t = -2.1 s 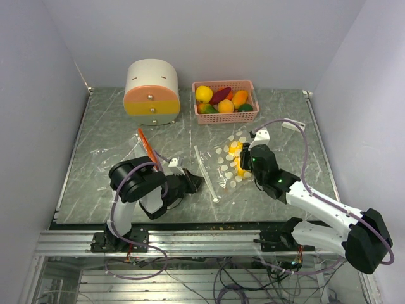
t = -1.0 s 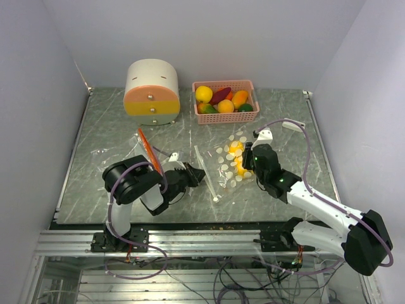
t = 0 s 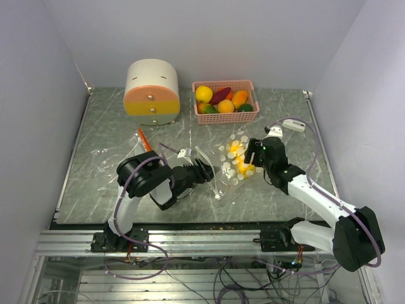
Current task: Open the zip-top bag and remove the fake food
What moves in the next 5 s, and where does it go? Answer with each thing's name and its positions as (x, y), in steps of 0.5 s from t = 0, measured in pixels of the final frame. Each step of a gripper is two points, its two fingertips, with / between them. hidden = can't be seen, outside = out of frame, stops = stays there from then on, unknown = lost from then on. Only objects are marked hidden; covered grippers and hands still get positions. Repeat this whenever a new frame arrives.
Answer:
clear zip-top bag with white dots: (230, 165) (230, 165) (232, 165) (230, 165) (228, 165) (225, 166) (221, 168) (220, 169) (220, 171) (219, 173) (218, 176)
yellow fake bell pepper: (244, 167) (239, 166) (230, 164) (229, 166) (227, 168) (225, 169) (222, 170) (223, 176) (223, 182) (223, 188) (221, 190)
yellow fake pear: (237, 150) (236, 151) (238, 153) (237, 153) (236, 153) (232, 153) (229, 153) (227, 155) (225, 158) (223, 159) (221, 159)
robot's left gripper: (212, 169)/(220, 169) (212, 169)/(221, 169) (213, 170)/(222, 170) (215, 171)/(224, 171) (216, 171)/(225, 172) (216, 170)/(226, 171) (217, 170)/(222, 170) (216, 169)/(216, 169) (214, 180)/(214, 180) (211, 180)/(221, 181) (212, 182)/(221, 184)
robot's right gripper: (246, 152)/(261, 154) (247, 154)/(248, 154) (250, 154)/(251, 154) (238, 158)/(248, 158) (239, 161)/(240, 161) (228, 167)/(229, 167) (227, 166)/(228, 166) (227, 166)/(228, 166) (228, 159)/(232, 159) (228, 167)/(229, 167) (221, 178)/(222, 178)

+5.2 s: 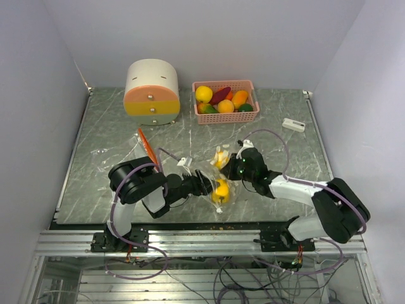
clear zip-top bag with white dots: (217, 177) (219, 174) (217, 173) (213, 171) (209, 171) stops
yellow fake bell pepper: (220, 191) (219, 189) (217, 186) (210, 187) (206, 189) (207, 193) (209, 193) (206, 190) (202, 186) stops
yellow fake pear: (221, 159) (222, 160) (224, 160) (218, 158) (212, 157) stops
robot's left gripper: (211, 183)/(220, 184) (208, 179)/(215, 179) (208, 176)/(216, 177) (204, 181)/(214, 181) (206, 177)/(211, 177) (204, 183)/(204, 183) (197, 186)/(203, 186) (191, 175)/(200, 179) (181, 180)/(197, 185) (180, 189)/(197, 198) (189, 184)/(205, 194)
robot's right gripper: (221, 170)/(222, 170) (234, 162)/(240, 162) (228, 193)/(229, 193) (217, 185)/(217, 185) (215, 185)/(215, 185) (217, 179)/(218, 179) (220, 175)/(221, 175) stops

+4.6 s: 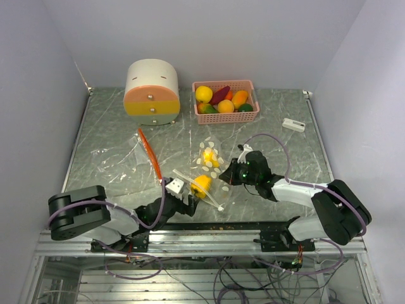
clear zip-top bag with white dots: (206, 174) (208, 173) (210, 171) (213, 171) (215, 171) (214, 171) (213, 170) (210, 170) (209, 170) (209, 170) (216, 163)
yellow fake bell pepper: (201, 186) (205, 184) (207, 183) (205, 189) (196, 190) (191, 176) (192, 171) (191, 170) (193, 171) (197, 167) (212, 126)
yellow fake pear: (210, 158) (211, 157) (211, 156) (212, 155) (211, 156) (210, 155) (207, 154) (204, 153) (202, 152) (202, 152) (208, 151)
robot's left gripper: (183, 187)/(199, 197) (190, 183)/(207, 194) (203, 178)/(215, 186) (198, 183)/(211, 191) (187, 185)/(199, 192) (183, 173)/(197, 179) (184, 167)/(199, 172) (182, 167)/(197, 172) (188, 166)/(202, 172) (182, 163)/(202, 169) (171, 164)/(190, 167)
robot's right gripper: (219, 177)/(220, 177) (221, 175)/(222, 175) (222, 176)/(223, 176) (225, 174)/(226, 174) (224, 165)/(227, 164) (211, 164)/(220, 166) (201, 163)/(205, 171) (196, 163)/(196, 177) (189, 161)/(187, 172) (191, 160)/(190, 167) (203, 121)/(208, 126)

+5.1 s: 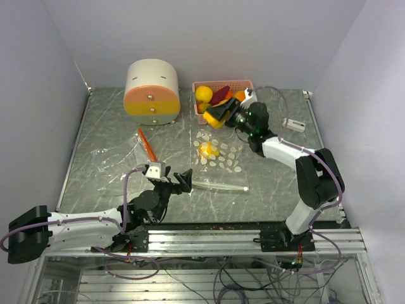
clear zip-top bag with white dots: (218, 161) (218, 161) (218, 161) (218, 161) (218, 161) (217, 161) (215, 161) (214, 161) (208, 163) (208, 168) (209, 170)
yellow fake bell pepper: (215, 116) (229, 107) (234, 105) (237, 102) stops
robot's left gripper: (170, 165)/(190, 168) (170, 168)/(190, 170) (169, 169)/(190, 171) (170, 169)/(190, 171) (169, 172)/(190, 174) (163, 173)/(183, 173) (161, 175)/(181, 175) (160, 176)/(181, 176) (174, 179)/(187, 180) (191, 181)/(197, 181) (191, 180)/(194, 179)
robot's right gripper: (208, 110)/(216, 114) (228, 99)/(241, 102) (233, 97)/(251, 100) (236, 96)/(255, 99) (206, 149)/(224, 144) (202, 182)/(219, 171) (208, 184)/(220, 176) (213, 176)/(214, 175) (207, 167)/(208, 166) (202, 166)/(203, 166) (194, 177)/(207, 168)

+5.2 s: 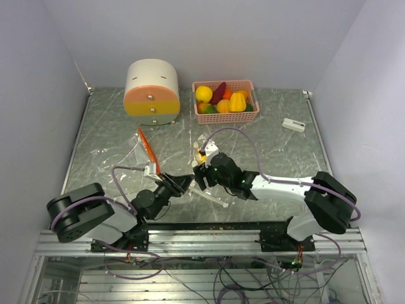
clear zip-top bag with white dots: (209, 170) (209, 168) (198, 165) (195, 165) (197, 167) (201, 168) (203, 166) (204, 167) (204, 170) stops
yellow fake pear: (205, 155) (204, 155) (199, 153) (197, 155) (201, 156) (206, 155) (210, 155) (203, 156) (199, 161) stops
robot's left gripper: (191, 175)/(193, 174) (181, 168)/(184, 168) (183, 175)/(188, 175) (185, 176)/(189, 176) (184, 177)/(189, 176) (189, 178)/(197, 176) stops
robot's right gripper: (195, 179)/(208, 169) (199, 176)/(200, 175) (195, 163)/(196, 163) (193, 158)/(194, 158) (193, 165)/(194, 164) (194, 165)/(205, 159) (212, 143)/(213, 143) (212, 146)/(213, 146) (210, 159)/(211, 159) (214, 145)/(215, 145) (204, 145)/(205, 145)

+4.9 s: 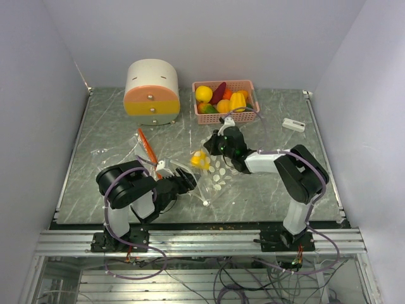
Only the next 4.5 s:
clear zip-top bag with white dots: (205, 170) (202, 177) (198, 180) (199, 182) (204, 181) stops
yellow fake pear: (200, 160) (194, 169) (184, 170) (176, 166) (167, 153) (172, 164) (180, 167) (180, 166) (180, 162) (189, 144)
robot's left gripper: (190, 177)/(200, 175) (186, 177)/(197, 174) (182, 176)/(192, 173) (180, 174)/(189, 172) (161, 160)/(174, 158) (167, 168)/(181, 171) (175, 166)/(188, 174) (176, 163)/(189, 171) (174, 164)/(187, 171) (169, 161)/(186, 169)
robot's right gripper: (204, 145)/(205, 145) (196, 162)/(197, 162) (189, 175)/(190, 175) (199, 167)/(199, 167) (203, 165)/(203, 165) (197, 153)/(208, 150) (187, 158)/(197, 149) (177, 168)/(185, 156) (175, 169)/(181, 160) (188, 137)/(197, 134)

